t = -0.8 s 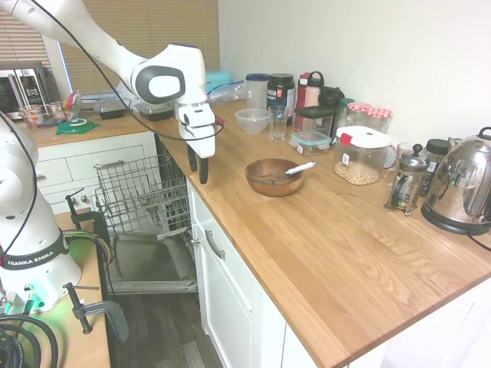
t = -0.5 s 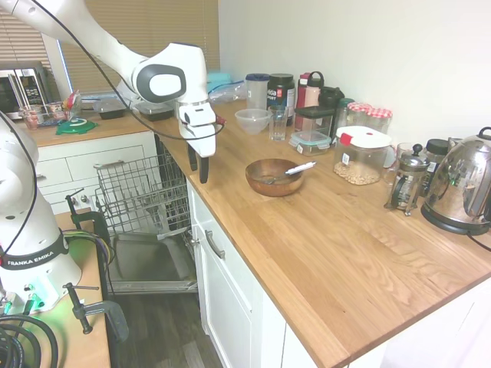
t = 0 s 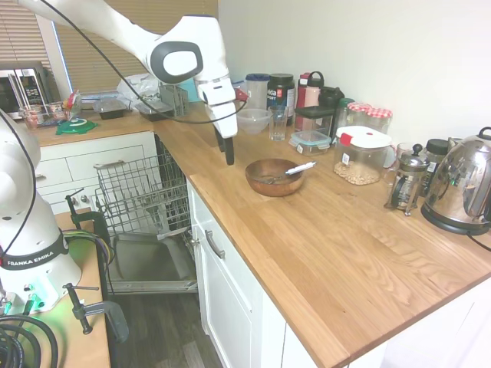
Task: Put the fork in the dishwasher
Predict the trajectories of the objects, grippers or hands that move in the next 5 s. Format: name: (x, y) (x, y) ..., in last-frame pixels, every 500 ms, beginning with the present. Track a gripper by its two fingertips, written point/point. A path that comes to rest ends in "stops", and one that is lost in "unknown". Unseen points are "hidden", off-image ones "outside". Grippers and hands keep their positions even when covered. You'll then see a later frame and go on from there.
fork with white handle: (289, 173) (289, 173) (289, 173) (289, 173) (289, 173) (288, 164) (287, 151) (239, 137) (177, 136) (135, 157) (124, 162)
gripper: (232, 160)/(225, 148) (266, 164)/(259, 152) (277, 172)/(271, 159) (280, 174)/(276, 165) (282, 172)/(280, 168) (283, 177)/(283, 177) (285, 159)/(285, 159) (241, 129)/(241, 129) (176, 137)/(176, 137) (130, 169)/(130, 169) (126, 166)/(126, 166)

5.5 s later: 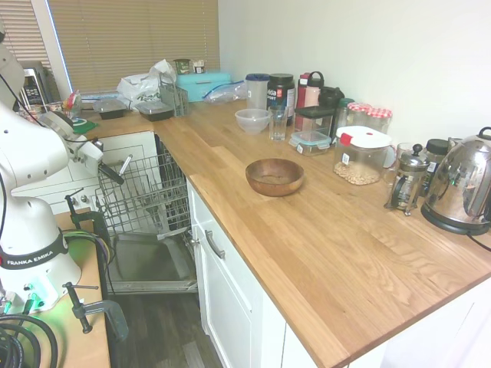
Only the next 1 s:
fork with white handle: (120, 176) (128, 173) (137, 189)
gripper: (120, 179)/(120, 179) (127, 174)/(127, 174) (131, 168)/(131, 170)

